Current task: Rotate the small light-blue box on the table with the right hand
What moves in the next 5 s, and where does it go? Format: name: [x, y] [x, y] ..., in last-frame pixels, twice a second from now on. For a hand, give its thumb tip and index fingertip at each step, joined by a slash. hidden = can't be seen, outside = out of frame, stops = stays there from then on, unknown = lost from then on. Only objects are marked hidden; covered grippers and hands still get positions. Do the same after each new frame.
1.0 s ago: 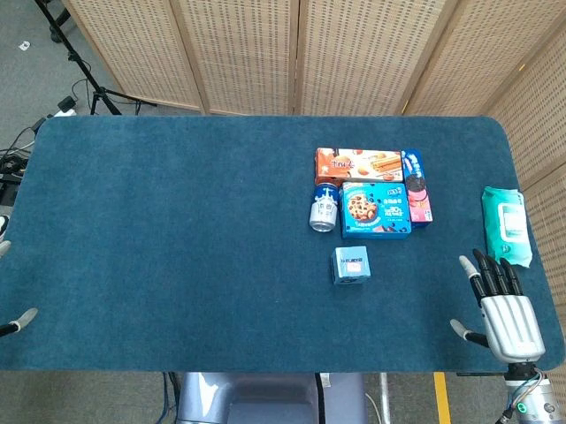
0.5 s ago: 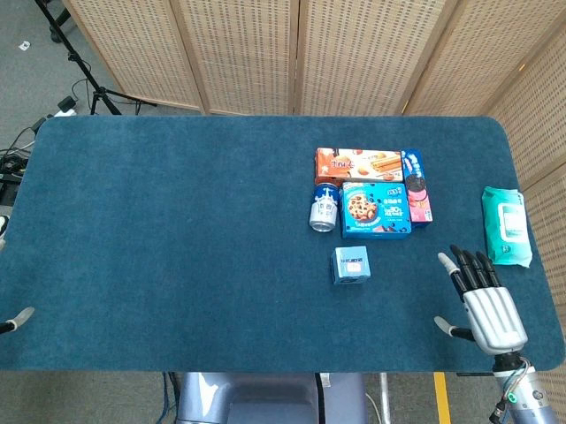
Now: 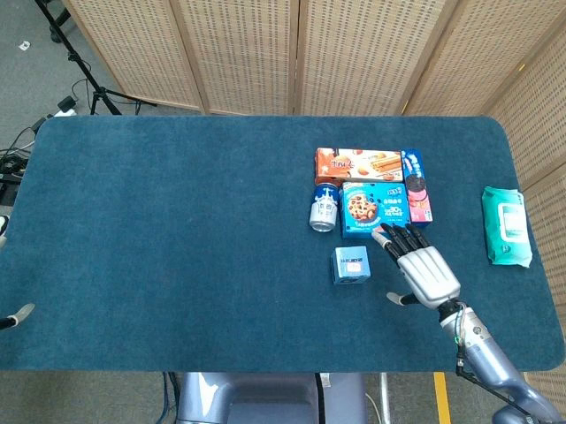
small light-blue box: [351, 265] [351, 265] [351, 265] [352, 266] [339, 269] [352, 281] [363, 281] [372, 272] stops
right robot hand: [387, 294]/[372, 233] [358, 291]/[337, 235] [344, 286]/[322, 238] [344, 284]/[329, 245] [336, 286]/[329, 248] [349, 296]/[345, 259] [367, 301]/[361, 259] [384, 301]/[370, 248] [383, 295]/[357, 243] [377, 294]/[346, 244] [374, 292]/[345, 249]

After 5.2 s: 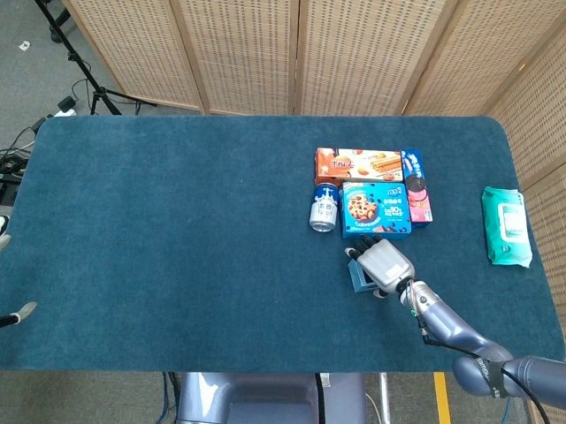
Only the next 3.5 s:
small light-blue box: [372, 272] [372, 271] [363, 269] [379, 271] [374, 276] [371, 277] [380, 278] [386, 279]
left robot hand: [35, 303]/[10, 236] [38, 303]/[12, 236] [40, 305]/[16, 238] [42, 309]/[19, 241] [48, 308]/[28, 241] [51, 307]/[32, 242] [50, 307]/[30, 241] [47, 308]/[26, 242]
right robot hand: [374, 291]/[346, 252] [372, 289]/[351, 254] [363, 286]/[350, 247] [379, 287]/[375, 244] [374, 290]/[374, 250] [371, 292]/[371, 253] [377, 288]/[383, 240] [398, 288]/[409, 230]

